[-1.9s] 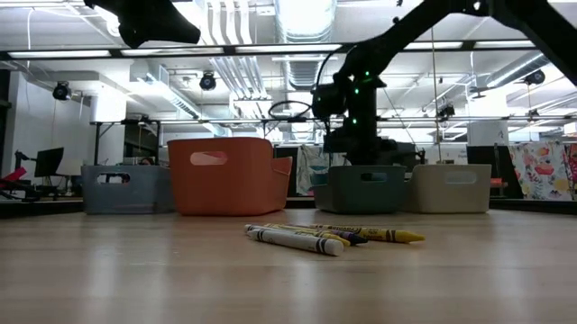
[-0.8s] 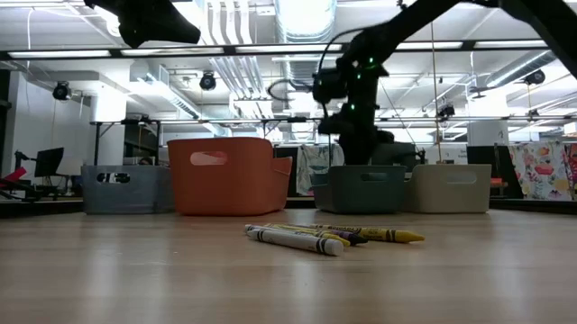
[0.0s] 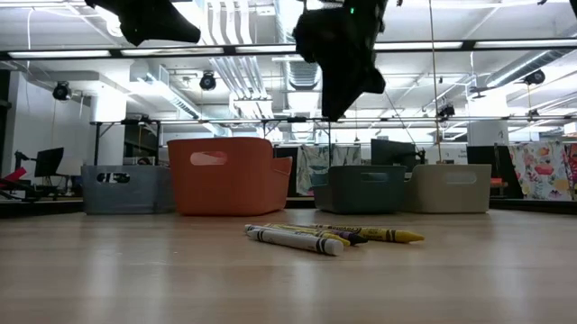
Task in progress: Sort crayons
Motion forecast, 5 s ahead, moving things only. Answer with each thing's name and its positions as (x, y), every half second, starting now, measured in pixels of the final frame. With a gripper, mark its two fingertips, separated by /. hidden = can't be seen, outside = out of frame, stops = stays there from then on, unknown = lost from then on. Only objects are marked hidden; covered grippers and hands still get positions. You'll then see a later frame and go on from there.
yellow crayon: (366, 234) (366, 234) (366, 234) (366, 234) (366, 234) (366, 234) (364, 234) (359, 235) (354, 223) (348, 162) (343, 101)
purple crayon: (326, 235) (326, 235) (326, 235) (326, 235) (326, 235) (326, 235) (326, 236) (324, 238) (319, 241) (297, 248) (276, 256)
yellow crayon: (303, 233) (303, 233) (303, 233) (303, 233) (303, 233) (303, 233) (298, 234) (285, 237) (265, 241) (214, 254) (162, 266)
yellow crayon: (306, 237) (306, 237) (306, 237) (306, 237) (306, 237) (306, 237) (301, 238) (289, 240) (269, 245) (220, 264) (170, 283)
white crayon: (294, 240) (294, 240) (294, 240) (294, 240) (294, 240) (294, 240) (288, 241) (274, 244) (263, 246) hidden hidden
white crayon: (290, 237) (290, 237) (290, 237) (290, 237) (290, 237) (290, 237) (284, 238) (269, 240) (239, 247) (147, 271) (56, 295)
robot's left gripper: (197, 38)/(198, 35) (206, 10)/(207, 8) outside outside (208, 2)/(209, 0) (208, 3)/(208, 2) (208, 4)/(208, 3) (208, 4)/(208, 2) (208, 4)/(208, 2) (211, 12)/(212, 10) (214, 10)/(215, 7)
robot's right gripper: (329, 116)/(334, 119) (345, 80)/(351, 87) (322, 52)/(332, 64) (386, 146)/(393, 150) (378, 165)/(375, 163) (383, 208)/(378, 202) (378, 225)/(374, 220) (392, 248)/(386, 243) (386, 237)/(385, 237) (389, 145)/(389, 145) (357, 105)/(357, 105)

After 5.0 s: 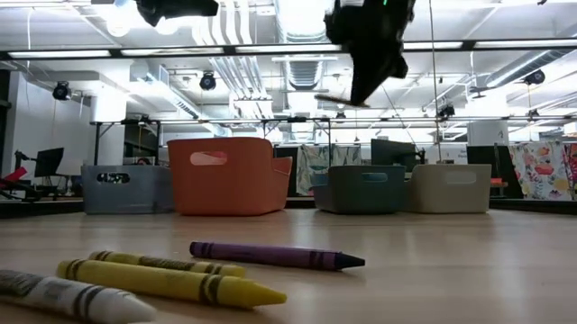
yellow crayon: (343, 101) (401, 140) hidden hidden hidden hidden hidden hidden hidden hidden hidden
white crayon: (56, 295) (54, 295) (63, 293) (66, 290) (70, 288) stops
robot's left gripper: (214, 10)/(215, 7) (213, 16)/(214, 13) (211, 21)/(212, 18) (211, 21)/(212, 17) (211, 23)/(212, 19) (219, 23)/(219, 19) (242, 58)/(242, 55) (256, 77)/(252, 76) (264, 105)/(258, 101) (286, 133)/(270, 129) (287, 205)/(269, 209)
robot's right gripper: (357, 105)/(357, 105) (410, 138)/(410, 138) (438, 170)/(439, 170) (439, 183)/(440, 183) (434, 181)/(436, 180) (414, 140)/(416, 140) (408, 90)/(409, 92) (404, 76)/(403, 78) (405, 89)/(404, 91) (422, 85)/(420, 87) (446, 68)/(443, 72)

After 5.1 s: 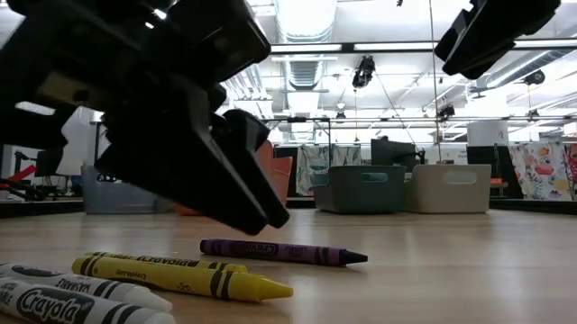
purple crayon: (282, 253) (282, 253) (290, 244) (319, 166) (320, 31) hidden hidden hidden hidden hidden (321, 56)
robot's left gripper: (281, 215)/(262, 221) (277, 235)/(263, 248) (267, 244)/(265, 246) (306, 164)/(306, 164) (307, 42)/(307, 42) outside outside outside outside outside (282, 1)/outside
robot's right gripper: (453, 66)/(449, 70) (461, 97)/(457, 100) (466, 149)/(461, 150) (444, 141)/(440, 142) (386, 75)/(382, 78) outside outside outside outside outside outside

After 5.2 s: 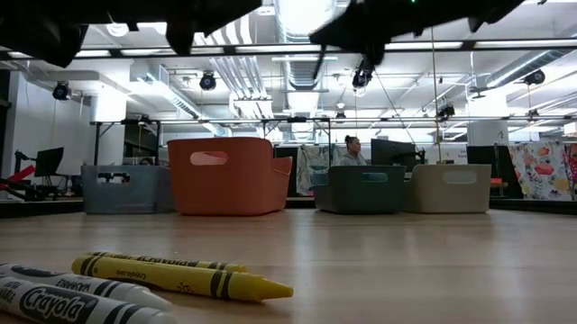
purple crayon: (321, 56) (328, 132) hidden hidden hidden hidden hidden hidden hidden hidden hidden
robot's left gripper: outside (219, 7)/outside (213, 35)/(216, 30) (213, 37)/(216, 32) (216, 45)/(218, 38) (214, 37)/(211, 25) (232, 85)/(228, 79) (217, 118)/(203, 114) (226, 161)/(205, 159) (220, 193)/(185, 195) (212, 201)/(176, 203)
robot's right gripper: (311, 41)/(311, 41) (325, 123)/(325, 123) (336, 175)/(336, 175) (334, 180)/(338, 178) (330, 152)/(335, 151) (321, 87)/(325, 90) (341, 51)/(342, 58) (387, 55)/(383, 66) (422, 46)/(411, 64) (448, 33)/(431, 56) (440, 38)/(425, 59)

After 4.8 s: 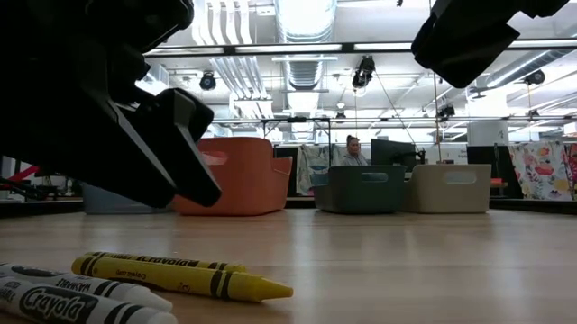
yellow crayon: (180, 279) (180, 279) (180, 279) (180, 279) (180, 279) (180, 279) (180, 279) (180, 279) (180, 279) (180, 279) (165, 285)
robot's left gripper: (215, 197)/(178, 198) (210, 206)/(173, 208) (204, 209)/(167, 212) (192, 215)/(152, 218) (192, 217)/(152, 220) (197, 214)/(159, 218) (204, 201)/(166, 201) (206, 199)/(168, 198) (207, 233)/(168, 242) (207, 235)/(171, 246) (212, 233)/(181, 247)

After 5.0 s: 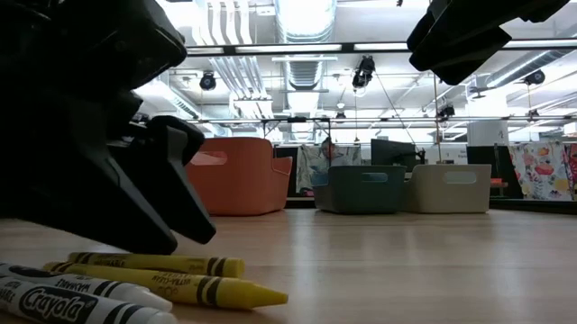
yellow crayon: (153, 265) (154, 264) (188, 180) (221, 96) (248, 29) hidden hidden hidden hidden hidden (344, 57)
robot's left gripper: (212, 233)/(181, 247) (201, 228)/(164, 235) (197, 247)/(167, 260) (193, 246)/(192, 246) (227, 14)/(227, 14) outside outside outside outside outside outside
robot's right gripper: (435, 44)/(419, 63) (435, 44)/(419, 62) (434, 43)/(419, 62) (428, 54)/(412, 68) (338, 3)/(334, 15) outside outside outside outside outside (336, 53)/(336, 53)

